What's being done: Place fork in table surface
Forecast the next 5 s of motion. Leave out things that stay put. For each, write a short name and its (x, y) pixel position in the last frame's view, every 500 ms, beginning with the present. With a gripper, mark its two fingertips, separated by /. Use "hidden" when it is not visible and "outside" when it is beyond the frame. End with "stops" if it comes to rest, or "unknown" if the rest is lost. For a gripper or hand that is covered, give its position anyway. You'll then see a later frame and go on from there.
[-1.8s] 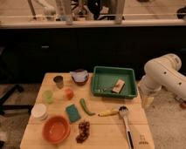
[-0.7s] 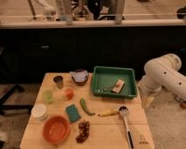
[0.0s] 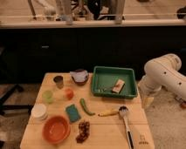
robot's right gripper: (144, 107)/(138, 86) (144, 107)/(138, 86) (144, 107)/(138, 86) (144, 107)/(138, 86) (144, 107)/(138, 86) (144, 107)/(138, 86) (140, 106)/(136, 85) (137, 103)/(132, 83) (133, 100)/(129, 81) (129, 97)/(124, 79) (126, 96)/(122, 78)

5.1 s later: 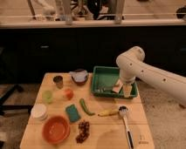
robot's right gripper: (126, 96)/(122, 78) (126, 96)/(121, 78) (123, 95)/(119, 77) (119, 92)/(116, 76) (117, 91)/(114, 75) (114, 90)/(112, 75) (110, 90)/(108, 76) (109, 90)/(107, 76) (109, 90)/(106, 76) (108, 91)/(106, 78) (109, 92)/(107, 80)

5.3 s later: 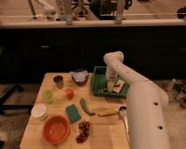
metal fork: (108, 88) (108, 88) (108, 87) (108, 85) (109, 85) (109, 83) (110, 81) (112, 80) (115, 83) (116, 85) (116, 86)
robot's right gripper: (109, 93)/(108, 80) (110, 93)/(108, 81) (110, 89)/(109, 84) (110, 86)/(110, 85) (111, 84)/(111, 83) (112, 83)/(111, 82) (112, 81)/(111, 80) (114, 80)/(113, 79) (117, 81)/(117, 80) (118, 84)/(118, 83) (118, 84)/(118, 83)

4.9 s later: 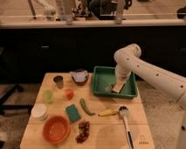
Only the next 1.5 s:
metal fork: (116, 85) (117, 87) (119, 90) (121, 94)
robot's right gripper: (118, 84)/(118, 83) (119, 86)/(118, 85) (121, 89)/(121, 88) (123, 93)/(123, 92)

